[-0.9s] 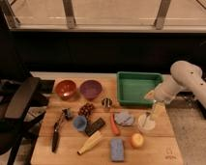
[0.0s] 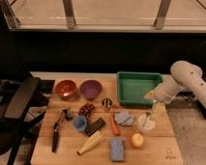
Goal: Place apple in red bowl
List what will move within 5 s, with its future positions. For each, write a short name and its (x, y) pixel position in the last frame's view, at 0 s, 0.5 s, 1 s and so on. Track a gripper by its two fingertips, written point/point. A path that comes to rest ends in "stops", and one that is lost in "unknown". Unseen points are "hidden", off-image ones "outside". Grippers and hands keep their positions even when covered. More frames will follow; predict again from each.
red-yellow apple: (137, 141) (137, 141) (137, 141) (137, 141) (137, 141) (137, 141) (137, 141) (137, 141) (136, 141) (137, 136) (129, 117)
robot's right gripper: (151, 119)/(145, 100) (151, 119)/(145, 100) (151, 119)/(145, 100) (151, 119)/(145, 100) (148, 127)/(137, 105) (143, 139)/(128, 115) (140, 147)/(124, 124) (139, 150)/(125, 128) (139, 151)/(127, 132) (137, 141)/(133, 134) (134, 123)/(133, 121)

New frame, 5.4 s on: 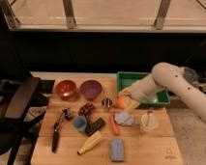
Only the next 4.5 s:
red-yellow apple: (123, 102) (122, 101) (115, 99) (99, 93) (86, 89) (84, 88) (77, 84) (67, 80) (66, 82) (65, 83)
robot's right gripper: (123, 104)/(122, 103) (120, 102)/(119, 101) (119, 101)/(119, 100) (100, 94)/(99, 93) (86, 92)/(85, 90) (86, 92)/(86, 90) (75, 87)/(75, 85) (65, 83)/(63, 79) (68, 90)/(61, 77) (69, 94)/(60, 77)

